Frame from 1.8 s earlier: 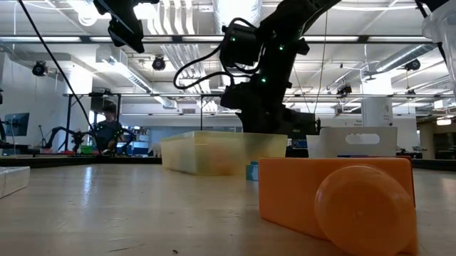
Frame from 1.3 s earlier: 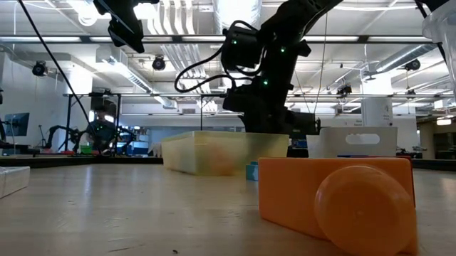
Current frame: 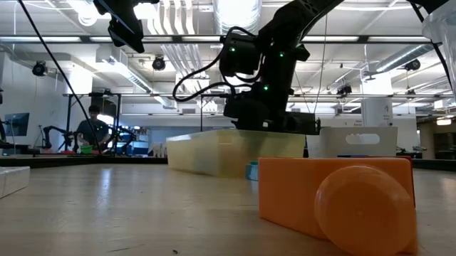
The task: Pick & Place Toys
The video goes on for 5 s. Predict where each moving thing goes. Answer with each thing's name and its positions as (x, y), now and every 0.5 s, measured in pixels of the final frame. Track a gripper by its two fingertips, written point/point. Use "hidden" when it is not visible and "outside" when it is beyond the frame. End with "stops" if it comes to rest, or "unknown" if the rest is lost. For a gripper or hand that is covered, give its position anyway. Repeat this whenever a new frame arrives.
robot's left gripper: (141, 53)/(136, 34) (141, 53)/(137, 34) (149, 48)/(145, 29) (159, 42)/(156, 18) (154, 48)/(142, 16) (100, 63)/(45, 36) (31, 111)/outside (34, 108)/outside (73, 114)/(22, 108) (88, 118)/(75, 117) (79, 120)/(59, 115)
robot's right gripper: (246, 163)/(266, 163) (249, 152)/(267, 149) (246, 114)/(263, 112) (252, 74)/(268, 72) (265, 58)/(277, 55) (271, 62)/(281, 57) (275, 64)/(285, 59) (296, 56)/(302, 52) (315, 26)/(317, 31) stops

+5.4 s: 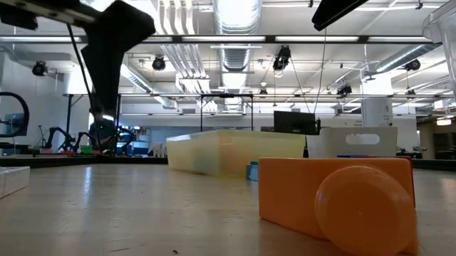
small white cardboard box: (3, 182) (3, 182) (3, 182) (1, 182) (0, 183) (0, 183) (0, 183) (0, 182) (16, 116) hidden hidden
robot's left gripper: (109, 111)/(1, 113) (45, 121)/outside (13, 162)/outside (4, 180)/outside (23, 181)/outside (25, 180)/outside (22, 181)/outside (10, 182)/outside (50, 118)/outside outside outside
robot's right gripper: (316, 25)/(317, 29) (316, 25)/(318, 29) (316, 25)/(318, 30) (316, 25)/(318, 30) (316, 26)/(318, 30) (316, 25)/(318, 30) (316, 25)/(318, 30) (316, 26)/(318, 30) (316, 25)/(318, 30) (306, 13)/(305, 20) outside

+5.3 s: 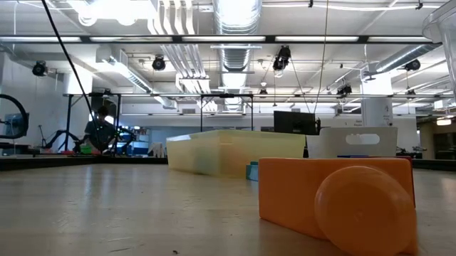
robot's left gripper: outside outside outside outside outside (173, 87)/(124, 103) (180, 114)/(107, 138) (197, 116)/(121, 139) (201, 162)/(125, 181) (201, 180)/(128, 196) (170, 194)/(88, 201)

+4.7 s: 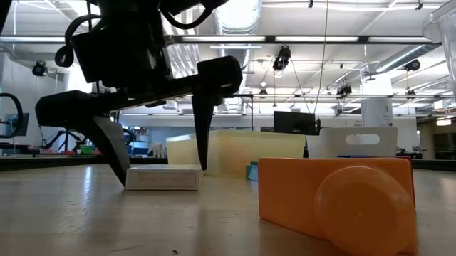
small white cardboard box: (165, 177) (152, 177) (139, 176) (134, 176) (133, 176) (129, 176) (133, 165) (146, 121) hidden hidden hidden
robot's left gripper: (200, 183)/(127, 198) (147, 197)/(62, 195) (156, 195)/(77, 197) (159, 195)/(82, 197) (151, 194)/(93, 193) (157, 192)/(97, 194) (165, 179)/(100, 186) (194, 95)/(140, 83) outside outside outside

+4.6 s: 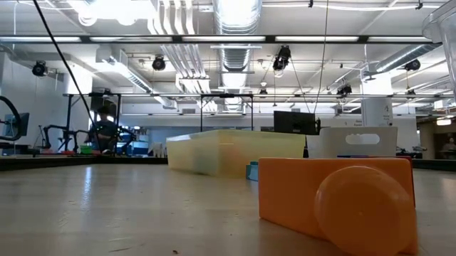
small white cardboard box: hidden hidden hidden hidden hidden hidden hidden hidden hidden (289, 48) (304, 71)
robot's right gripper: outside outside outside outside outside outside outside outside outside (276, 10)/(279, 11) (310, 65)/(313, 65)

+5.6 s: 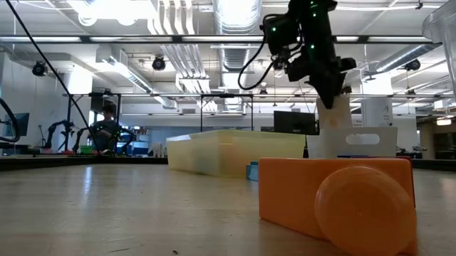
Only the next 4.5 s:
small white cardboard box: (335, 117) (338, 133) (335, 137) (336, 144) (336, 147) hidden hidden hidden hidden hidden
robot's right gripper: (332, 107)/(335, 106) (337, 124)/(339, 122) (333, 126)/(335, 123) (335, 134)/(336, 131) (336, 139)/(337, 135) (331, 143)/(335, 134) (330, 144)/(335, 133) (331, 123)/(336, 113) (351, 97)/(337, 94) (356, 113)/(342, 111)

